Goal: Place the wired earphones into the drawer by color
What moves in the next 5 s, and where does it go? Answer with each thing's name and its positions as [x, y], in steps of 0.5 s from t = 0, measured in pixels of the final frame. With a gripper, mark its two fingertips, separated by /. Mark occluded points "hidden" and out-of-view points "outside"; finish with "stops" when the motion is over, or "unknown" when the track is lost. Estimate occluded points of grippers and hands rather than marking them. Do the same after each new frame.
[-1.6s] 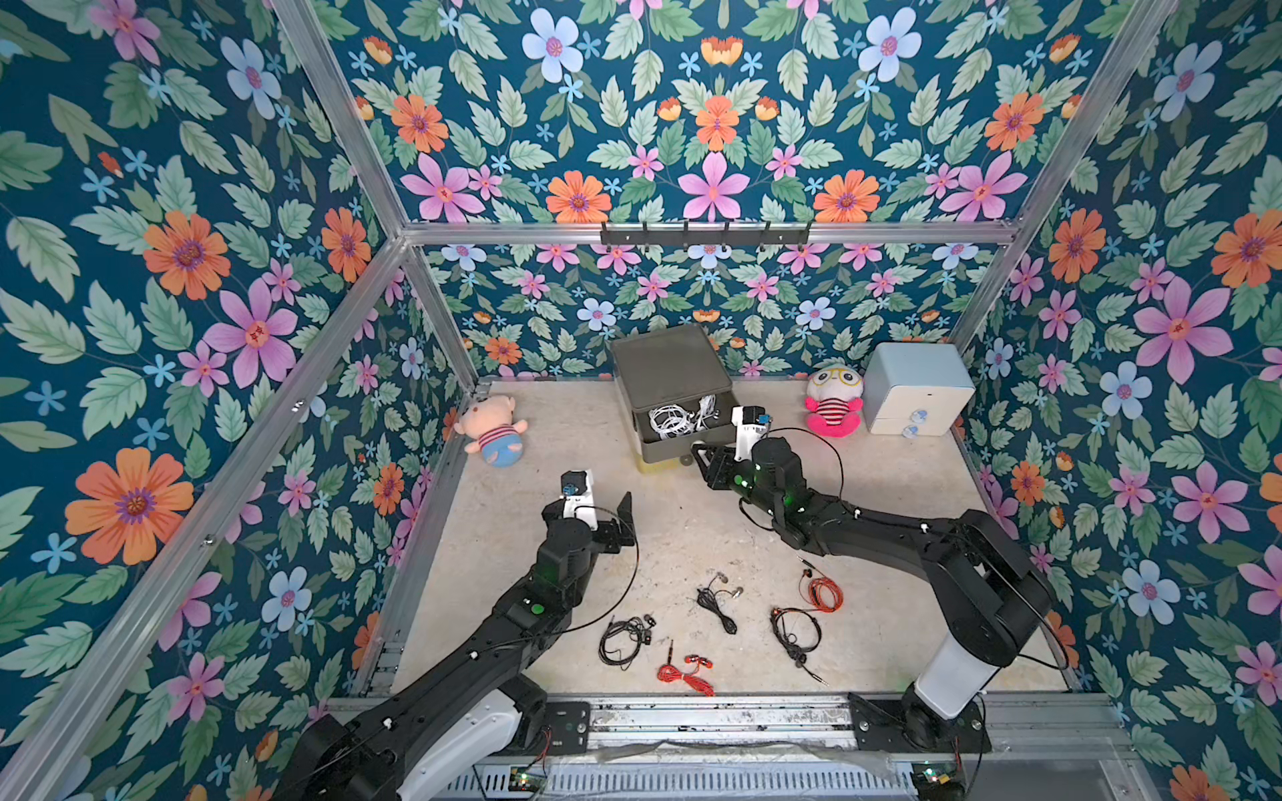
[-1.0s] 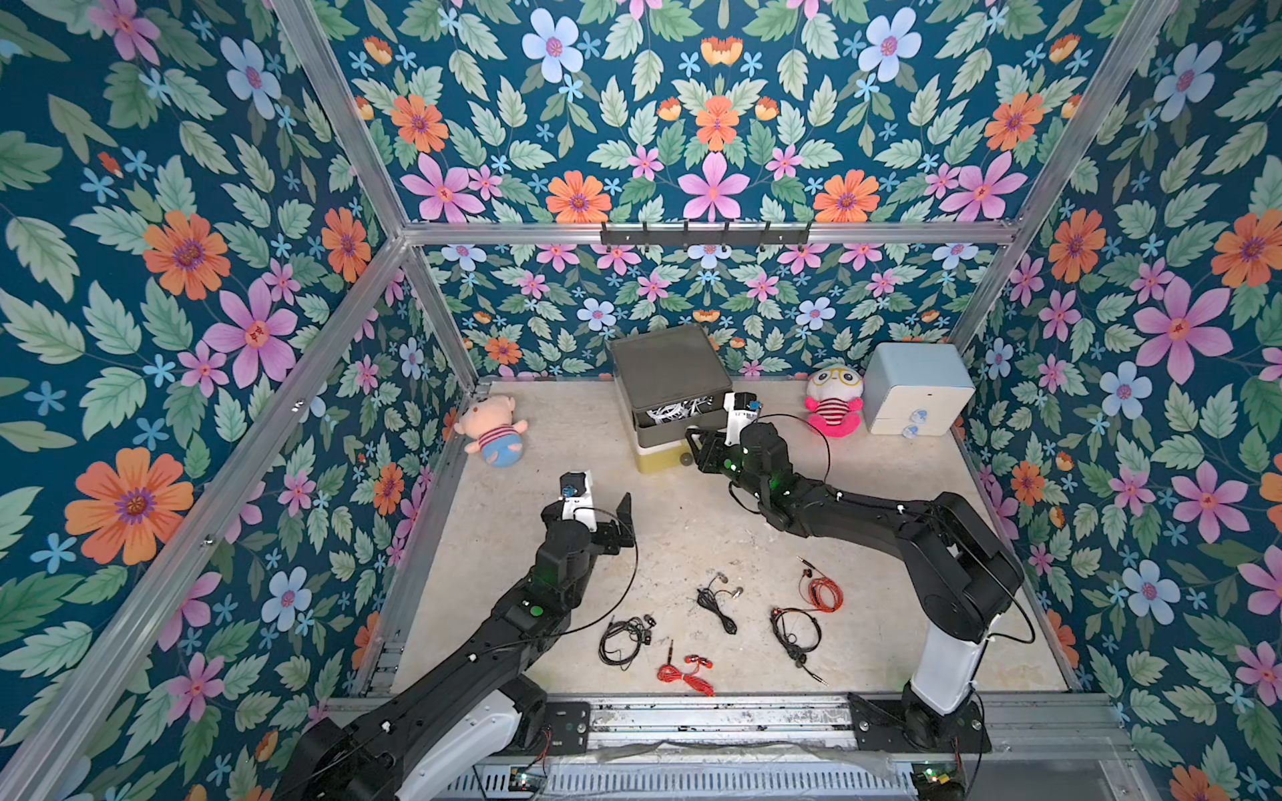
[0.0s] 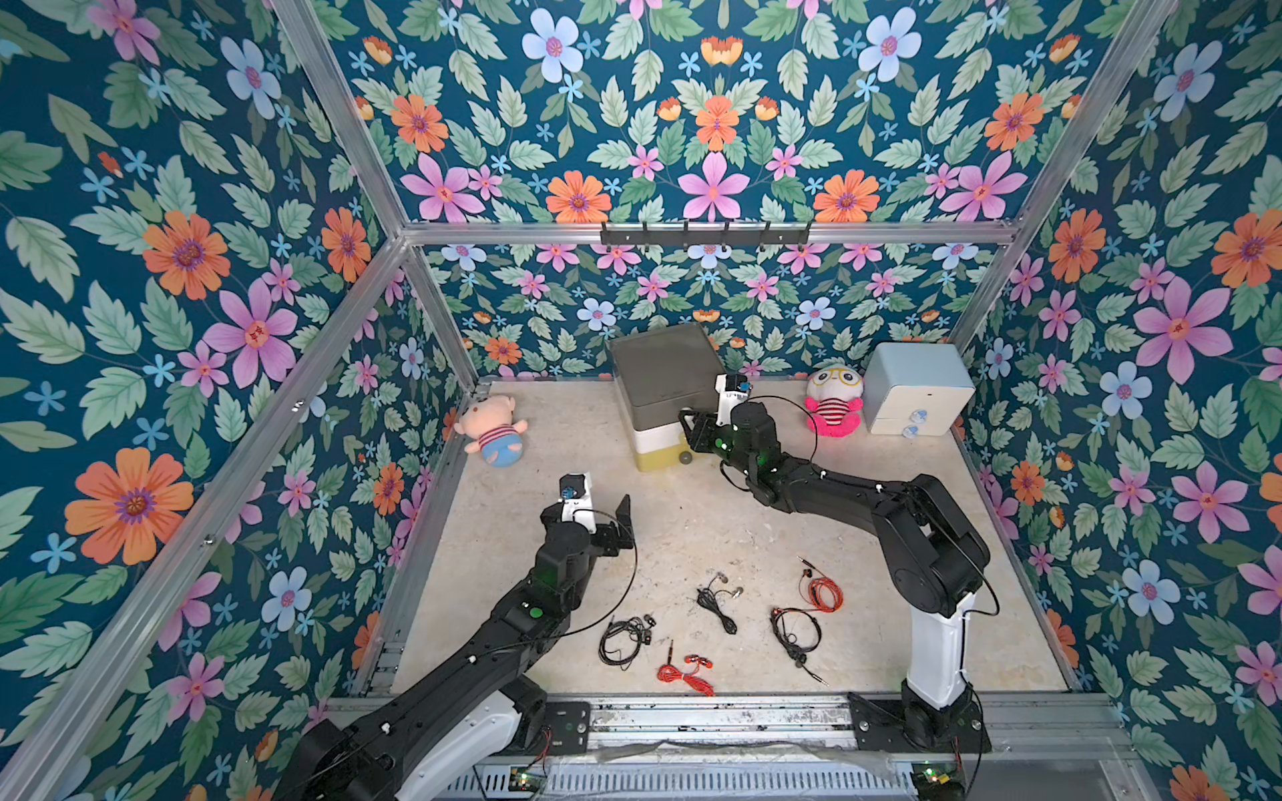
white drawer: [677, 417] [677, 417] [677, 417] [677, 417] [678, 418] [679, 422] [681, 432] [685, 441] [689, 448] stops
left gripper: [567, 493]/[629, 495] [567, 493]/[629, 495] [567, 493]/[629, 495] [567, 493]/[629, 495] [567, 493]/[629, 495] [567, 493]/[629, 495] [567, 493]/[629, 495] [567, 493]/[629, 495] [569, 493]/[631, 495] [575, 496]/[638, 500] [592, 496]/[654, 507]
right gripper: [679, 417]/[687, 411] [680, 427]/[689, 420] [681, 438]/[691, 430] [680, 437]/[689, 431] [681, 440]/[688, 434] [685, 446]/[691, 440] [689, 458]/[695, 452] [691, 471]/[697, 465] [695, 482]/[701, 476] [702, 486]/[709, 478] [746, 520]/[758, 509]

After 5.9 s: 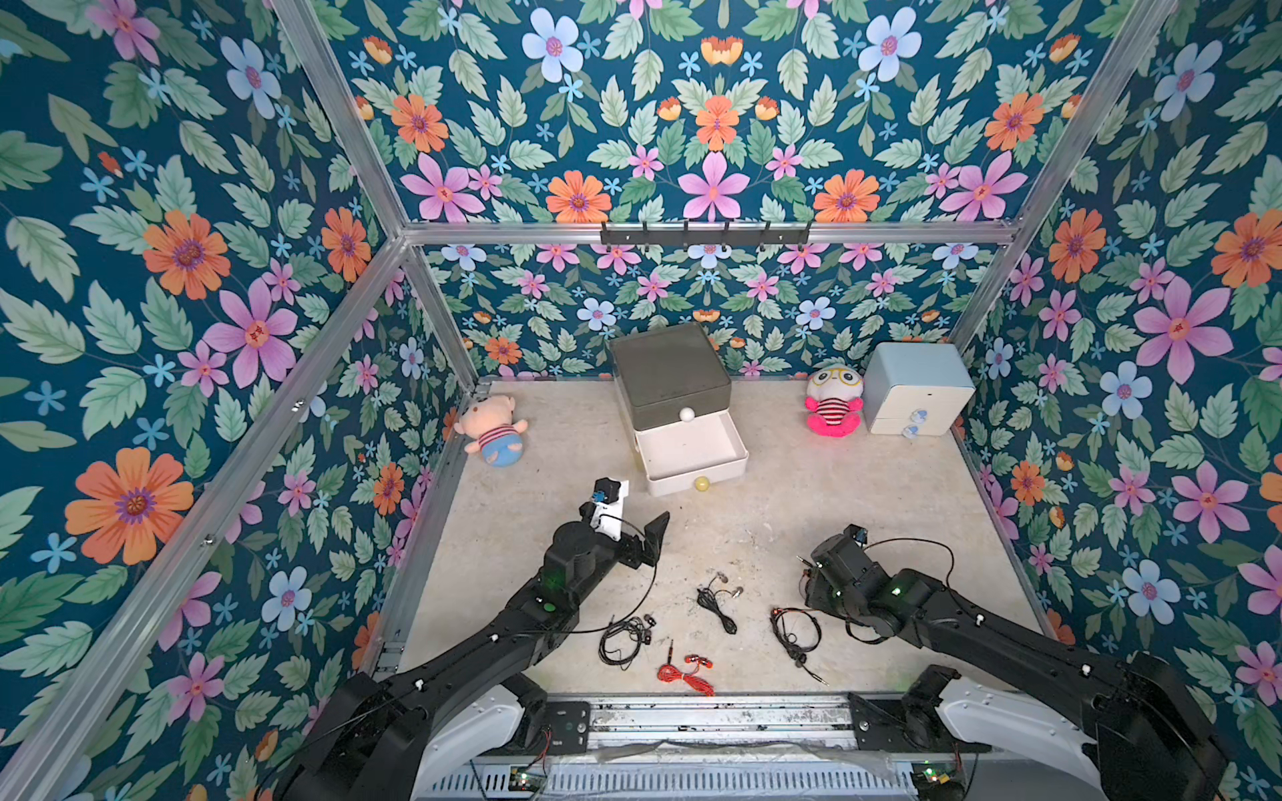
coiled red earphones: [821, 589] [821, 589] [820, 590] [817, 589] [819, 570] [813, 534] [786, 491] [756, 447] [721, 417] [695, 430] [690, 438]
right gripper: [805, 587]/[821, 569] [805, 588]/[821, 570] [806, 593]/[817, 581] [808, 588]/[814, 582] [812, 567]/[818, 561] [807, 527]/[813, 521] [783, 482]/[789, 476] [747, 437]/[753, 431] [710, 411]/[716, 405] [686, 421]/[692, 415] [681, 438]/[687, 432]

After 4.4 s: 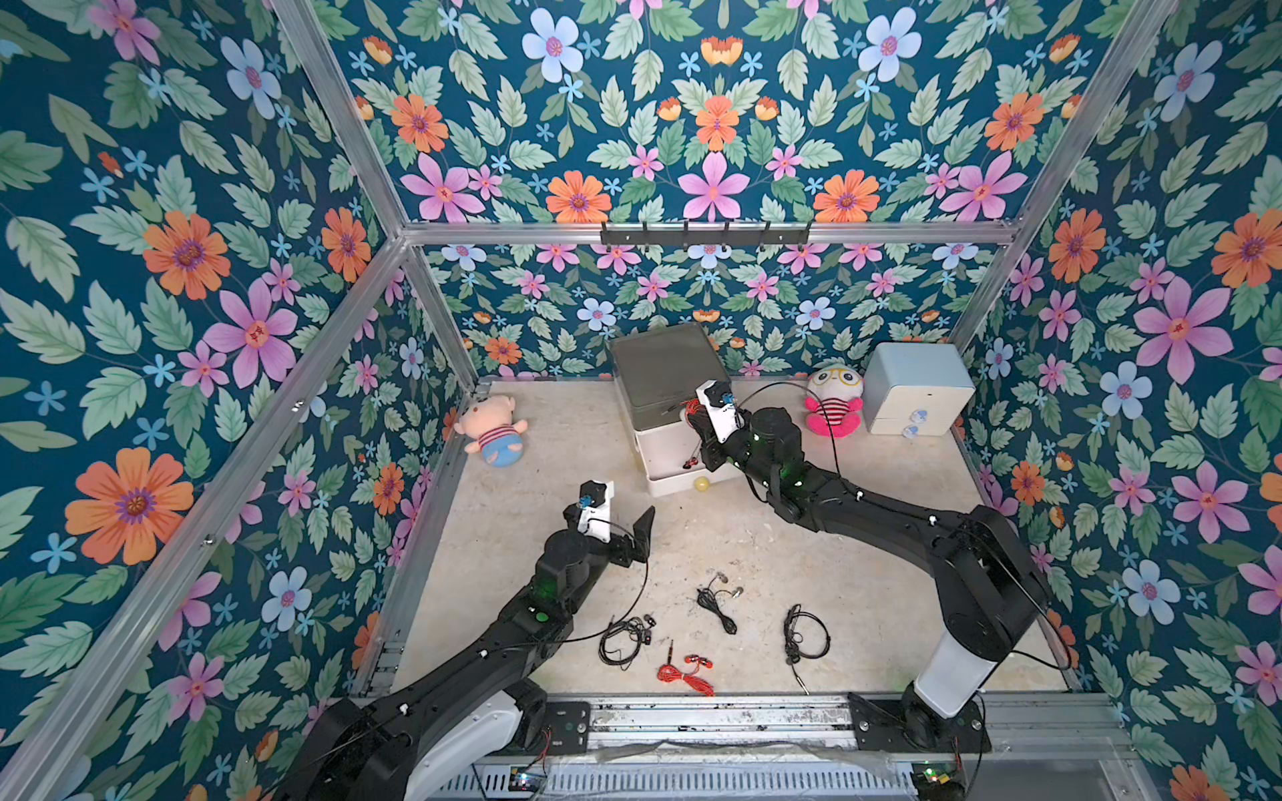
left gripper: [593, 495]/[655, 505] [593, 495]/[655, 506] [593, 495]/[655, 507] [607, 488]/[668, 507] [643, 527]/[698, 553] [664, 588]/[708, 619] [685, 638]/[717, 673] [683, 653]/[706, 686] [681, 661]/[698, 685] stops
right gripper: [687, 419]/[693, 413] [681, 436]/[687, 430] [675, 446]/[693, 432] [707, 456]/[734, 442] [771, 487]/[801, 480] [793, 495]/[825, 490] stops

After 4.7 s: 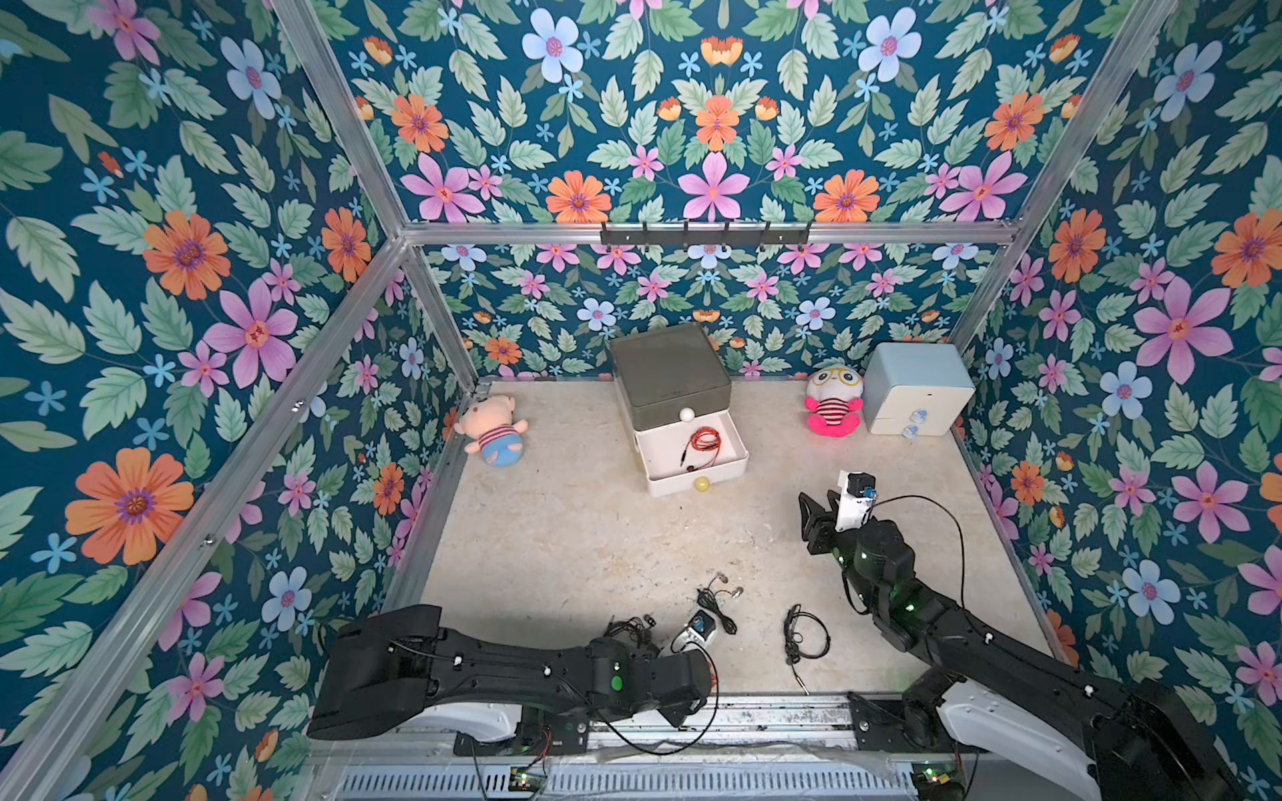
bundled red earphones: [685, 673] [687, 672] [687, 660] [677, 608] [667, 554] [672, 509] [680, 472] stops
left gripper: [685, 671]/[693, 681] [686, 670]/[694, 680] [684, 659]/[693, 668] [671, 608]/[680, 615] [659, 556]/[669, 560] [665, 509]/[675, 514] [676, 470]/[684, 476] [677, 455]/[685, 461] [677, 457]/[685, 465] [669, 447]/[686, 463] [639, 445]/[676, 463]
right gripper: [799, 493]/[831, 491] [799, 493]/[831, 491] [799, 493]/[831, 491] [800, 494]/[832, 492] [801, 495]/[833, 493] [802, 495]/[833, 493] [803, 495]/[833, 493] [803, 495]/[835, 491] [805, 495]/[835, 491] [800, 494]/[830, 490] [768, 494]/[795, 488]

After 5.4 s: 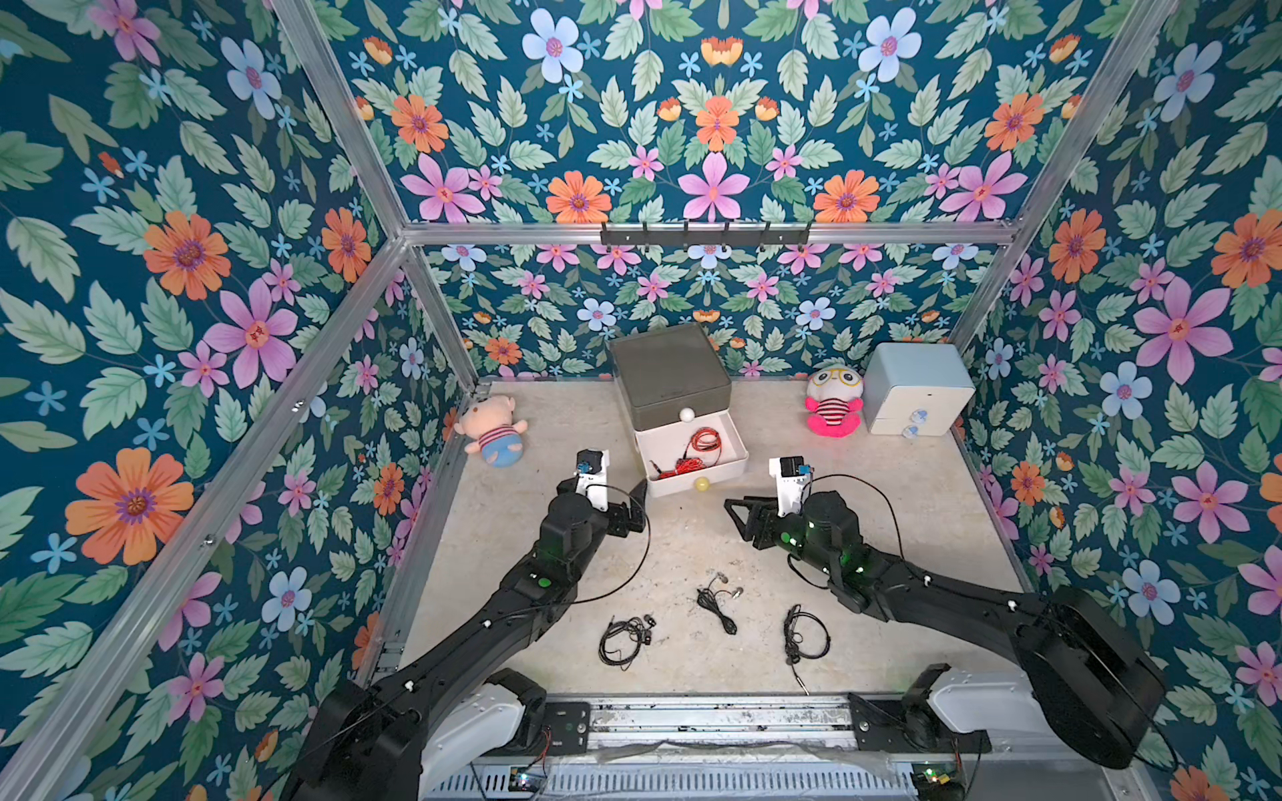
white drawer: [689, 451] [689, 451] [689, 451] [689, 451] [687, 449] [685, 443] [682, 433] [680, 426] stops
left gripper: [593, 473]/[647, 479] [573, 481]/[634, 482] stops
right gripper: [723, 501]/[747, 495] [703, 490]/[718, 485] [695, 487]/[707, 481] [693, 487]/[703, 479] [693, 481]/[701, 475] [691, 473]/[699, 467] [687, 461]/[695, 455] [684, 453]/[692, 447] [681, 447]/[689, 441] stops

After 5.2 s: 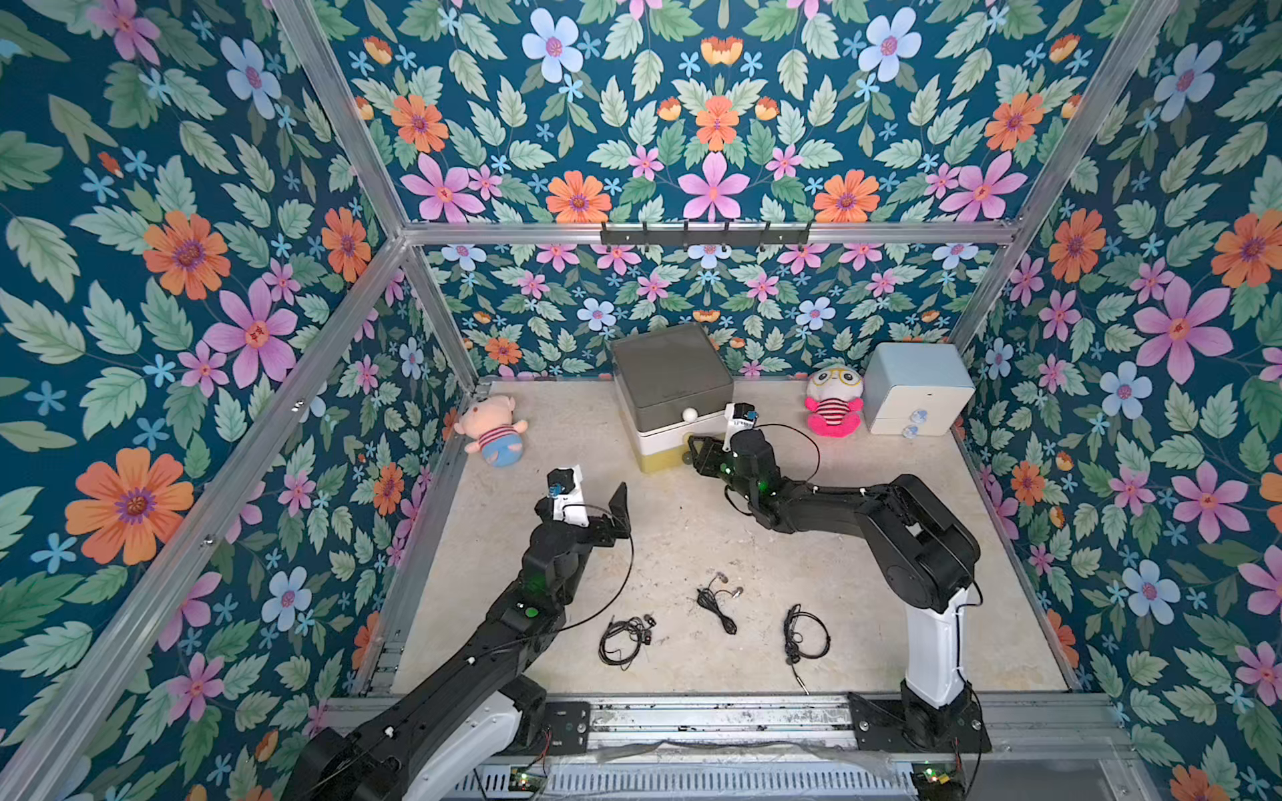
yellow drawer: [677, 437] [677, 437] [677, 437] [677, 437] [680, 443] [684, 453] [688, 463] [691, 471] stops
left gripper: [565, 483]/[625, 481] [565, 483]/[625, 483] [565, 483]/[625, 483] [565, 483]/[625, 482] [563, 483]/[623, 481] [563, 483]/[623, 481] [561, 483]/[623, 481] [559, 484]/[621, 482] [558, 483]/[621, 481] [562, 498]/[621, 499] [563, 525]/[619, 529]
right gripper: [687, 441]/[695, 437] [688, 456]/[697, 450] [683, 460]/[694, 452] [681, 457]/[690, 452] [686, 463]/[692, 459] [692, 474]/[698, 470] [695, 489]/[701, 484] [697, 502]/[703, 497] [699, 508]/[706, 502] [708, 508]/[719, 499] [721, 511]/[737, 501]

